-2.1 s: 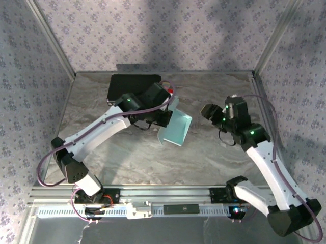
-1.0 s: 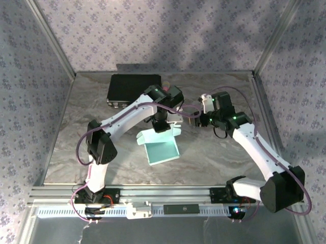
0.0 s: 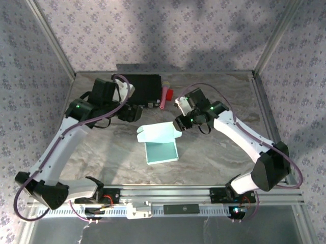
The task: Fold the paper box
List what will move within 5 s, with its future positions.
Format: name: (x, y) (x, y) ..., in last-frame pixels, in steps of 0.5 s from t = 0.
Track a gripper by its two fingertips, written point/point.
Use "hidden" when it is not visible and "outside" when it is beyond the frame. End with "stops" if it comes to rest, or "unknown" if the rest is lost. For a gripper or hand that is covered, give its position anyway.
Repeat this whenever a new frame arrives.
mint green paper box: (160, 142) (160, 142) (160, 142) (160, 142) (161, 143) (160, 144) (160, 144) (160, 143) (161, 141) (160, 134) (159, 127)
robot's left gripper: (124, 105)/(140, 112) (129, 127)/(142, 131) (135, 132)/(146, 137) (141, 137)/(145, 139) (142, 136)/(145, 138) (139, 135)/(144, 138) (138, 138)/(141, 141) (138, 139)/(139, 140) (140, 136)/(141, 137) (142, 130)/(142, 130) (143, 122)/(143, 122)
robot's right gripper: (176, 125)/(184, 120) (176, 128)/(182, 123) (176, 130)/(182, 126) (177, 131)/(181, 127) (177, 131)/(181, 128) (176, 132)/(180, 129) (176, 133)/(180, 130) (177, 133)/(180, 130) (178, 132)/(179, 131) (176, 127)/(177, 127) (174, 120)/(174, 120)

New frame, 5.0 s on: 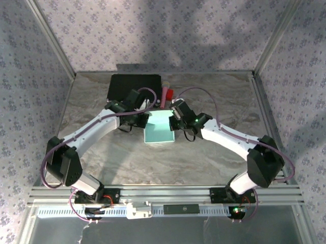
mint green paper box: (159, 126) (159, 121) (160, 125) (160, 129) (161, 131) (162, 132) (162, 133) (161, 133) (160, 133) (159, 134) (158, 135)
robot's left gripper: (143, 122)/(143, 122) (145, 117)/(146, 117) (145, 121)/(145, 122) (145, 126)/(145, 126) (146, 131)/(147, 131) (148, 135)/(150, 136) (146, 135)/(152, 137) (145, 135)/(153, 138) (144, 136)/(153, 139) (141, 139)/(153, 142) (135, 134)/(146, 135)
robot's right gripper: (174, 120)/(174, 120) (174, 115)/(174, 115) (173, 119)/(173, 119) (173, 122)/(173, 122) (173, 126)/(174, 126) (173, 131)/(176, 130) (172, 131)/(180, 129) (174, 129)/(181, 128) (164, 117)/(169, 117) (158, 119)/(162, 119) (158, 122)/(162, 122)

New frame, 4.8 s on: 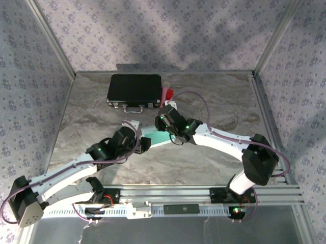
robot's left gripper: (138, 138)/(149, 140) (133, 133)/(143, 132) (138, 134)/(146, 133) (137, 134)/(145, 133) (137, 138)/(144, 137) (138, 138)/(144, 137) (141, 139)/(145, 138) (140, 139)/(144, 138) (141, 138)/(143, 138) (140, 138)/(142, 138) (126, 131)/(135, 126)
robot's right gripper: (158, 120)/(162, 120) (159, 126)/(163, 126) (159, 130)/(163, 130) (160, 134)/(163, 134) (159, 134)/(163, 134) (163, 125)/(169, 126) (173, 124)/(180, 126) (168, 129)/(175, 132) (166, 130)/(172, 134) (164, 131)/(168, 135) (163, 127)/(166, 131)

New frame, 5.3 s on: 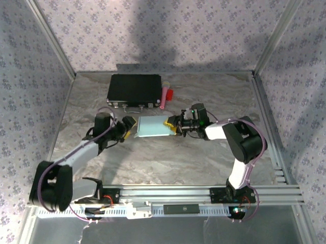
mint green paper box: (155, 126) (155, 126) (153, 130) (152, 135) (150, 137) (148, 136) (146, 135) (144, 134) (144, 131) (144, 127) (143, 127)
robot's left gripper: (130, 132)/(136, 122) (142, 131)/(145, 119) (144, 129)/(144, 122) (141, 135)/(142, 129) (136, 143)/(136, 136) (134, 145)/(133, 139) (133, 143)/(133, 136) (134, 142)/(133, 135) (129, 148)/(129, 131) (111, 125)/(116, 119) (119, 124)/(125, 124)
robot's right gripper: (164, 124)/(166, 129) (165, 123)/(167, 129) (165, 123)/(167, 131) (176, 114)/(182, 122) (171, 137)/(181, 132) (162, 137)/(171, 131) (161, 131)/(168, 126) (162, 128)/(165, 126) (161, 122)/(161, 122) stops

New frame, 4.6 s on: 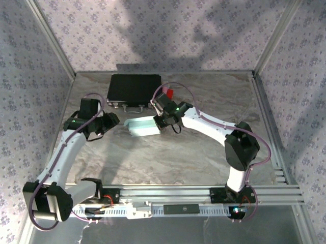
robot's left gripper: (110, 126)/(117, 121) (121, 123)/(127, 124) (119, 120)/(126, 121) (124, 121)/(126, 121) (127, 121)/(128, 121) (129, 120)/(129, 120) (130, 121)/(131, 121) (132, 122)/(132, 122) (132, 123)/(132, 123) (131, 124)/(131, 124) (132, 126)/(132, 126)

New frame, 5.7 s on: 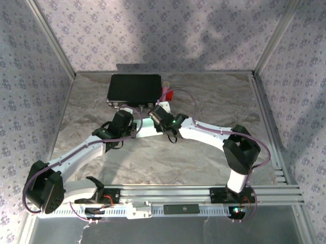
robot's left gripper: (131, 126)/(132, 126) (132, 126)/(132, 126) (132, 127)/(132, 127) (131, 127)/(132, 127) (132, 127)/(132, 127) (127, 126)/(135, 126) (119, 124)/(127, 118) (128, 127)/(133, 123) (129, 127)/(133, 124) stops
robot's right gripper: (161, 122)/(164, 122) (159, 120)/(167, 120) (165, 118)/(173, 129) (160, 115)/(163, 129) (159, 120)/(161, 130) (159, 121)/(161, 130) (159, 121)/(161, 130) (160, 122)/(162, 130) (160, 122)/(162, 130) (161, 123)/(163, 130) (161, 125)/(163, 130)

